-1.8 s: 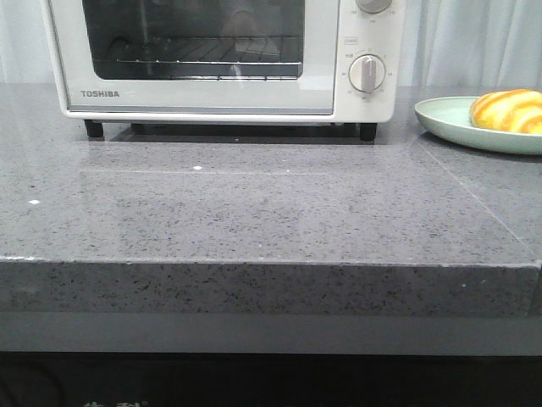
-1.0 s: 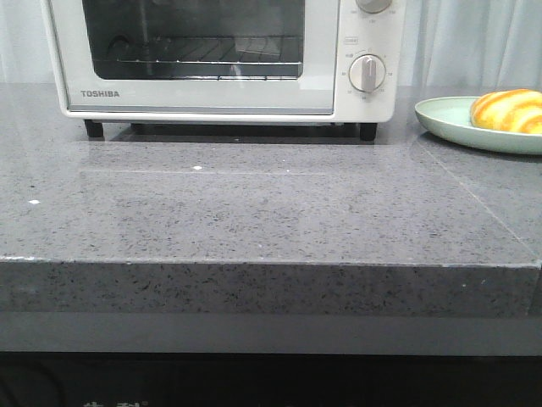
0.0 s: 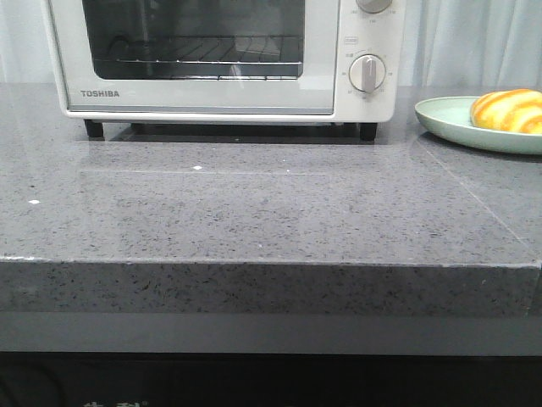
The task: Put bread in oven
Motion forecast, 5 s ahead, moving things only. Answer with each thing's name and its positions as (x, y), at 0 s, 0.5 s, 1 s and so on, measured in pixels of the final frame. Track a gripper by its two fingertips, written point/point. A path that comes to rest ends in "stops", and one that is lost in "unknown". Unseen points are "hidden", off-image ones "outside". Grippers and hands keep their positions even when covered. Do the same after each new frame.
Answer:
oven door with glass window: (196, 42) (196, 42) (196, 42) (196, 42) (196, 42) (192, 65) (186, 102) (180, 140) stops
robot's right gripper: outside outside outside outside outside outside outside outside outside (506, 111)/outside (509, 132)/outside

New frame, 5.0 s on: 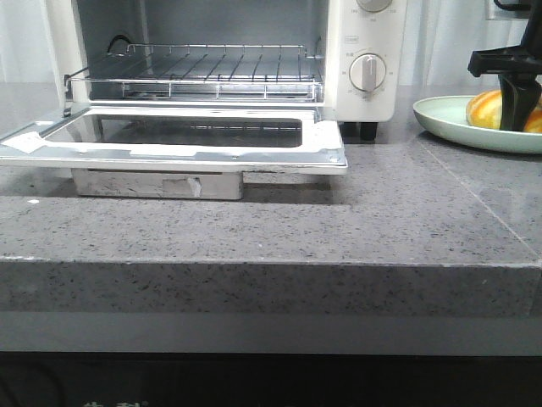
golden croissant bread: (511, 112) (525, 68) (524, 11) (416, 17) (307, 22) (222, 33) (228, 42) (239, 46) stops
robot's right gripper: (509, 132)/outside (534, 89)/outside outside (437, 37)/(484, 50) (247, 34)/(293, 35) (218, 50)/(253, 41) (222, 58)/(253, 47) (218, 57)/(271, 41) (251, 19)/outside outside outside

